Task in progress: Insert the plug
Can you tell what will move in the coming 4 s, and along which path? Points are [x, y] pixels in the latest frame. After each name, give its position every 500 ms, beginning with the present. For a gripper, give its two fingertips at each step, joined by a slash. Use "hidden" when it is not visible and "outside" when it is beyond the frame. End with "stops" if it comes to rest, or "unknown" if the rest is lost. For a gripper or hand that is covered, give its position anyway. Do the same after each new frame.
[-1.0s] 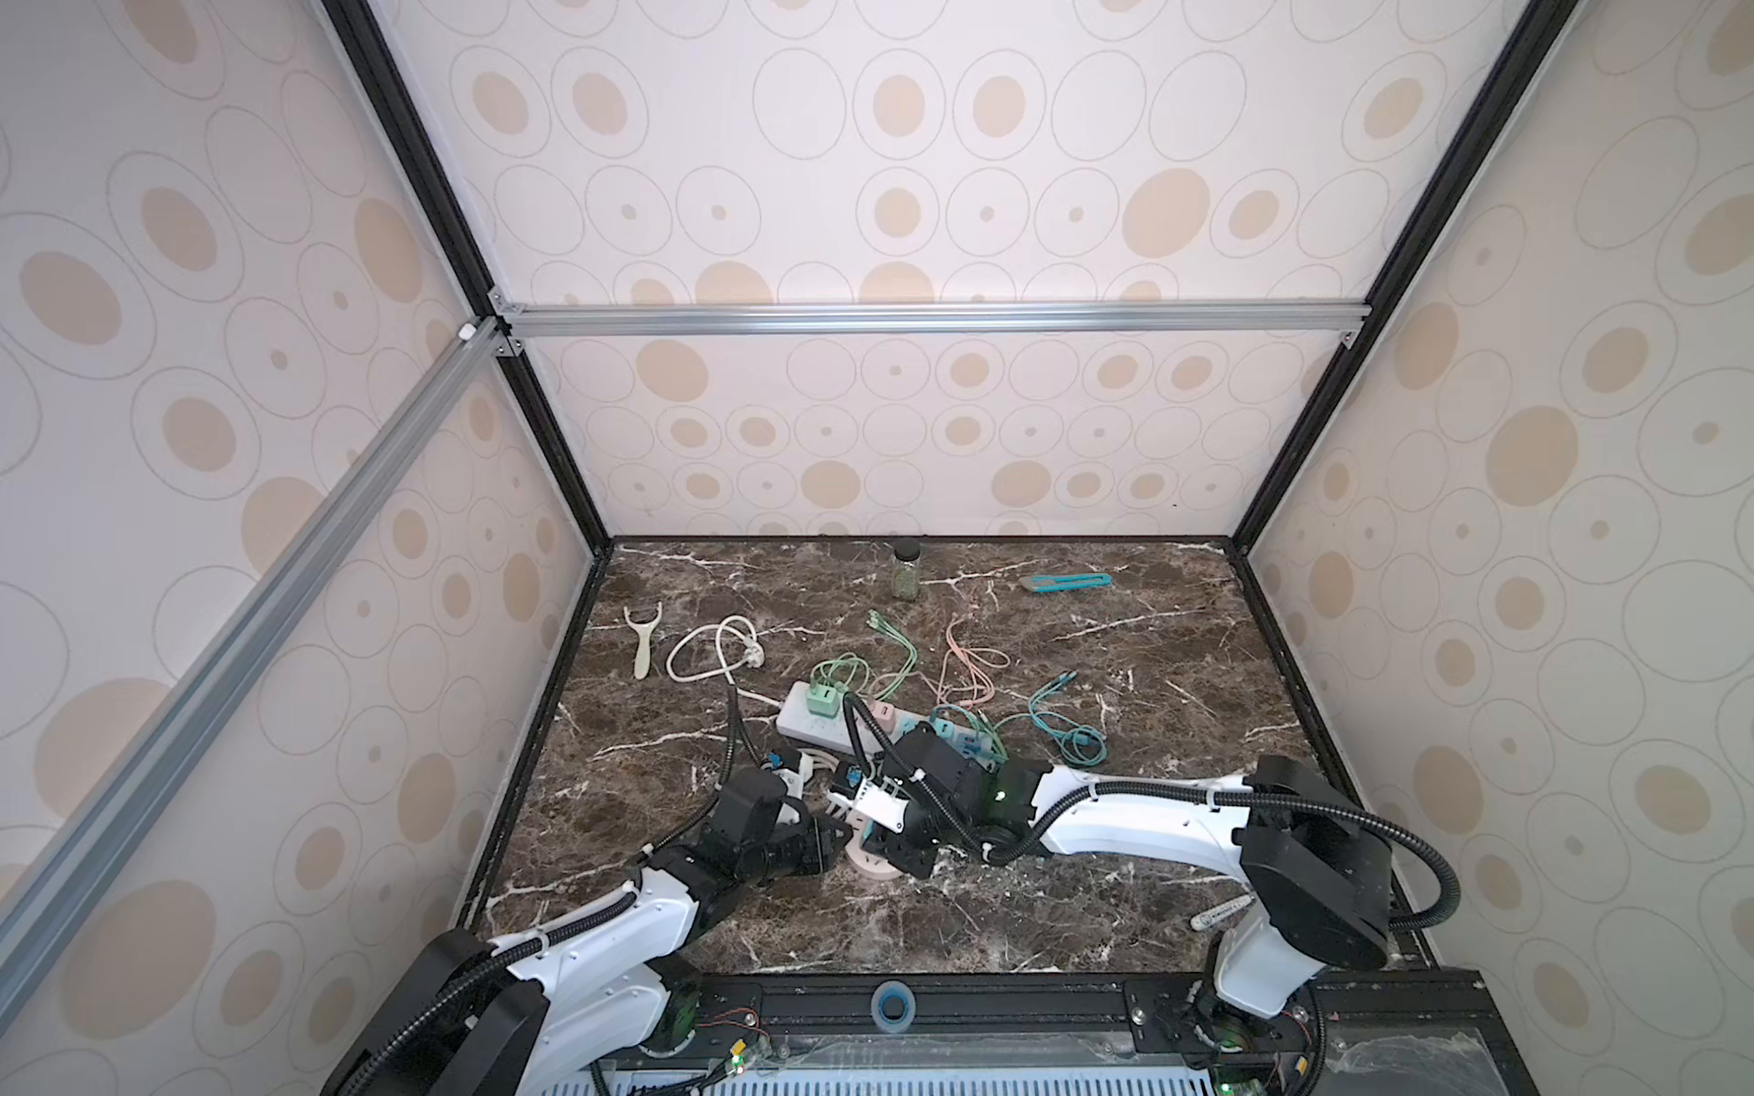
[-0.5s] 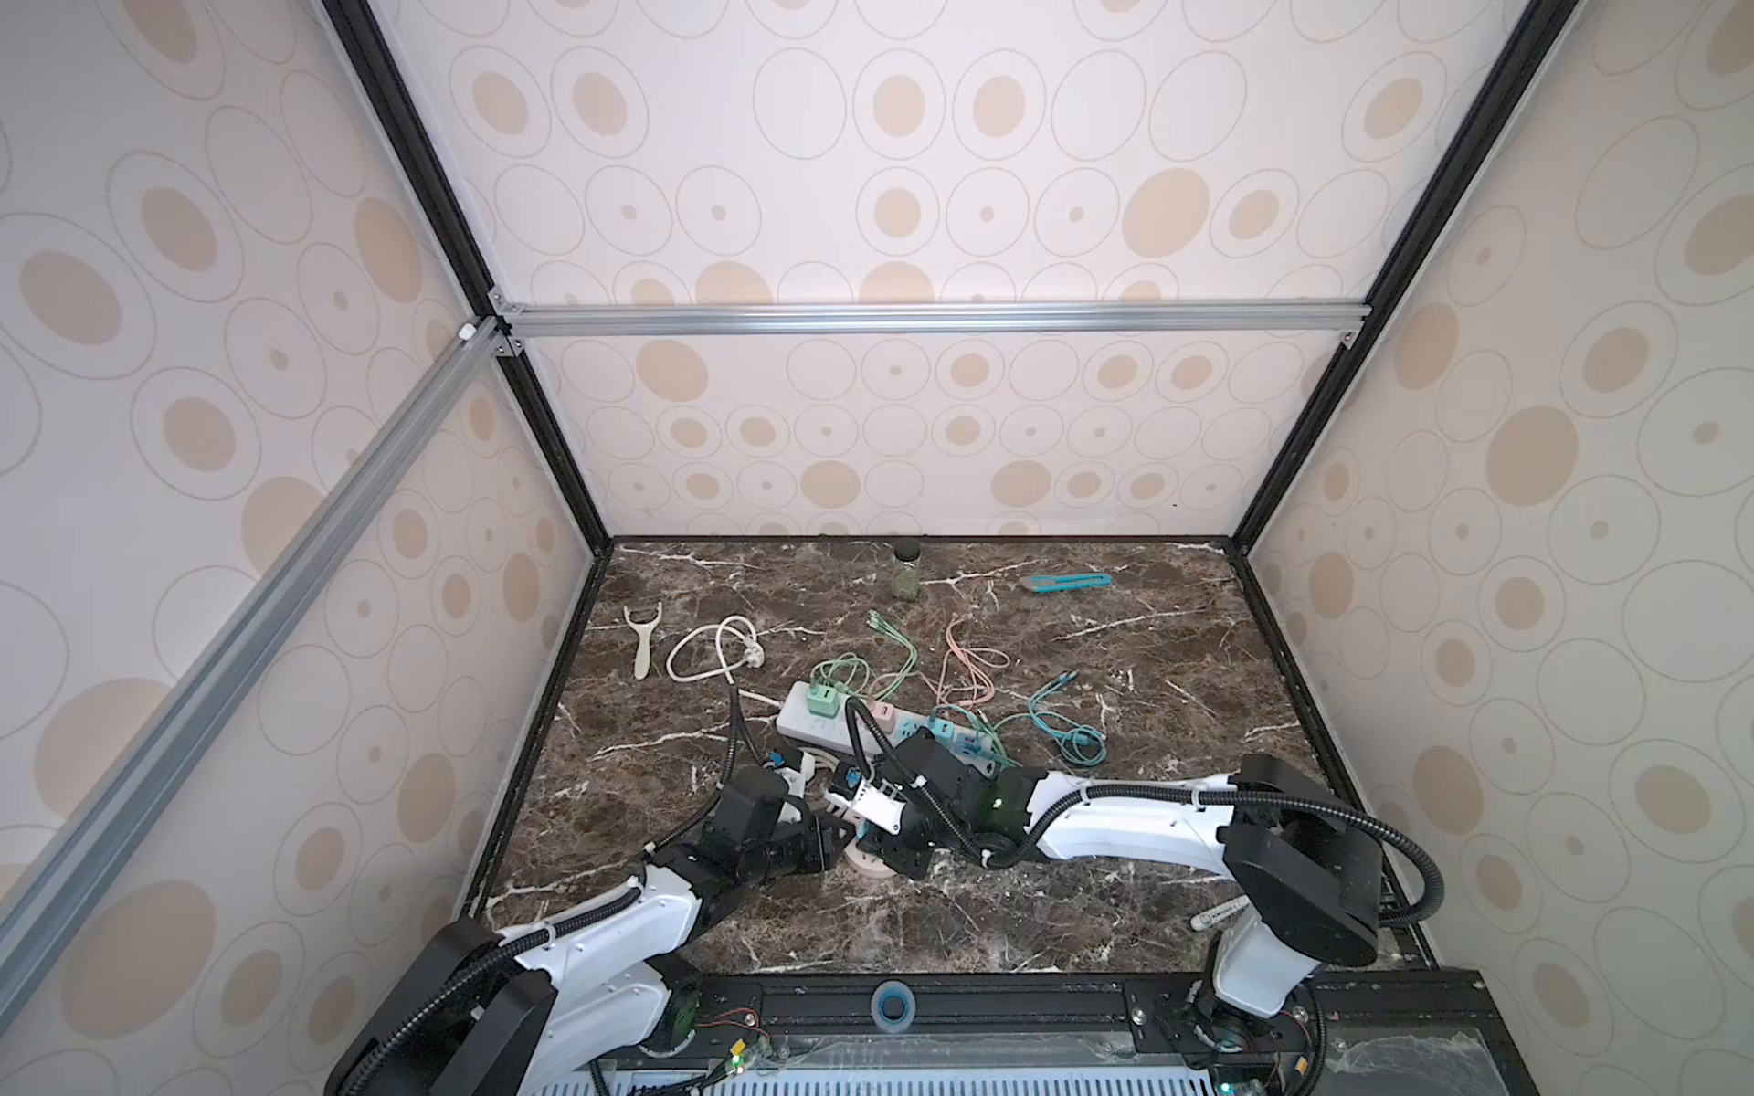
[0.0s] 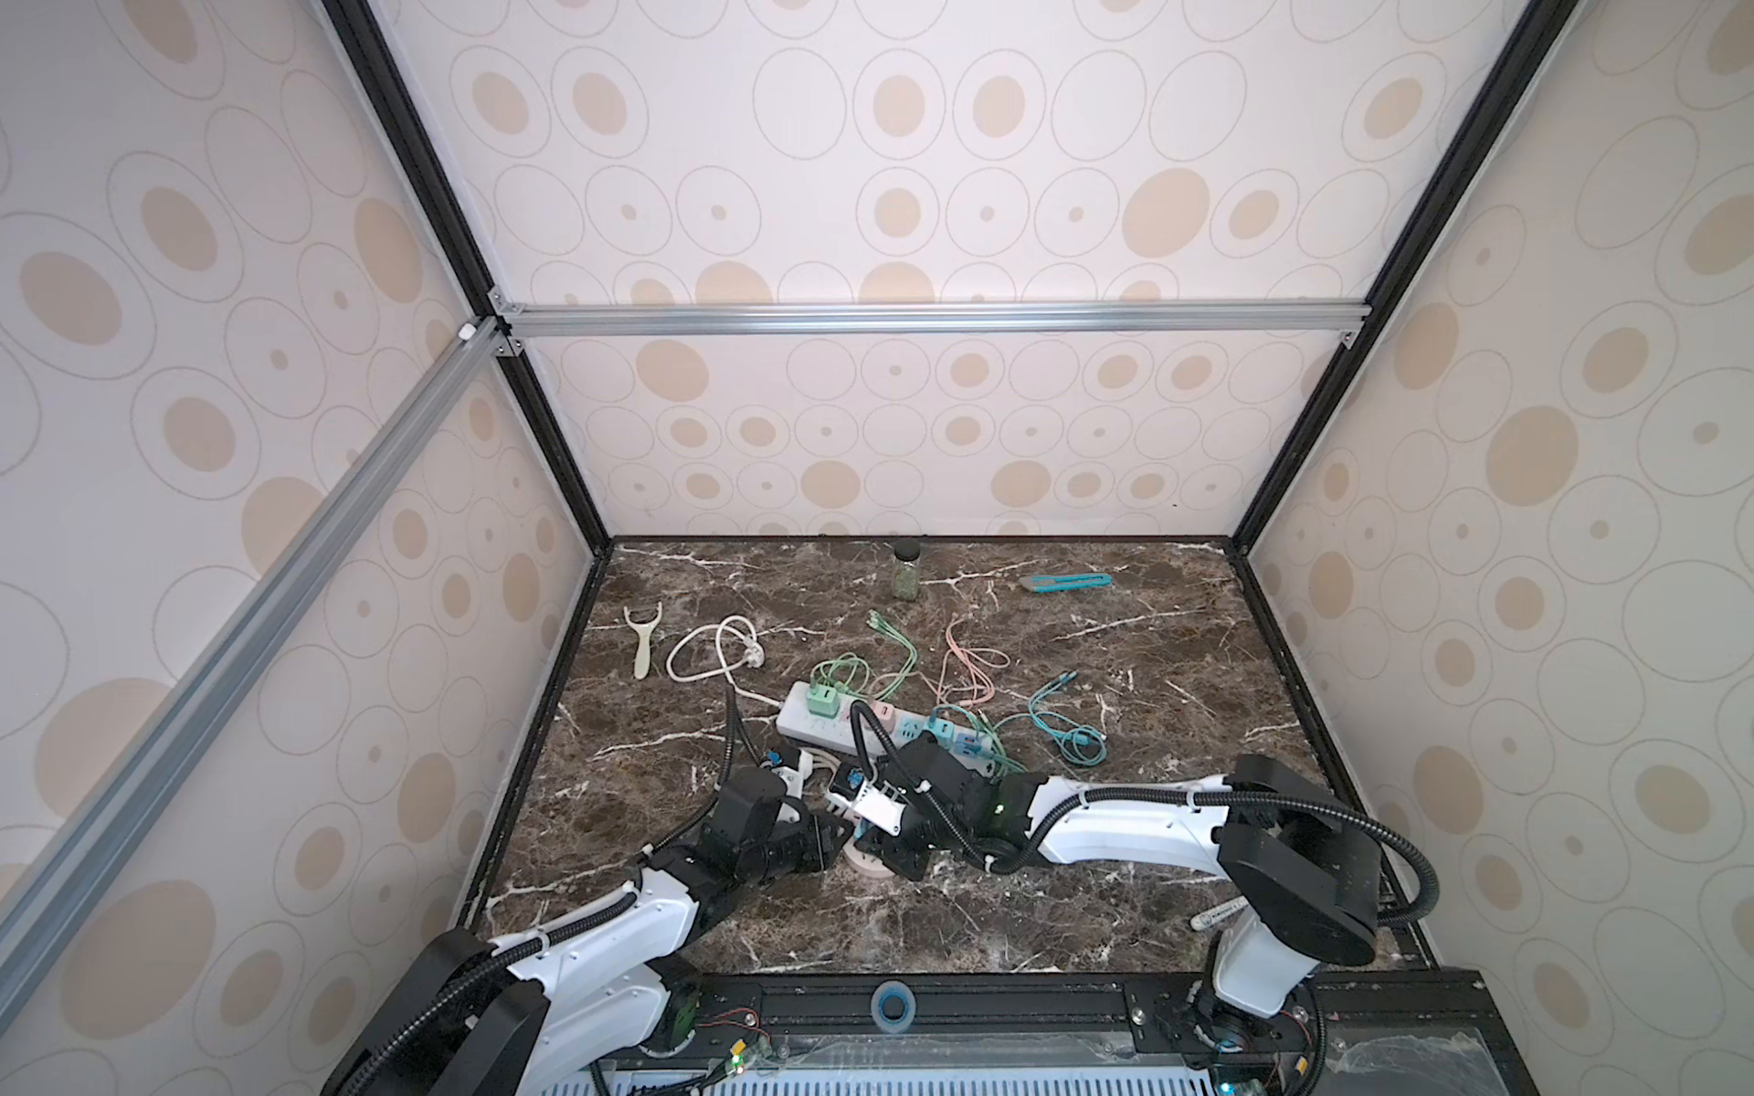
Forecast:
robot's left gripper: [842, 832]/[854, 829] [840, 833]/[852, 830] [834, 832]/[848, 829] [817, 805]/[837, 800] [769, 760]/[821, 750] [691, 706]/[759, 691] [631, 728]/[700, 703] [633, 706]/[703, 686] [643, 696]/[711, 681]
robot's right gripper: [862, 846]/[869, 829] [861, 847]/[868, 830] [859, 843]/[866, 827] [884, 850]/[894, 828] [904, 834]/[925, 792] [1008, 736]/[1065, 693] [1126, 698]/[1198, 696] [1132, 692]/[1201, 696] [1115, 695]/[1180, 696]

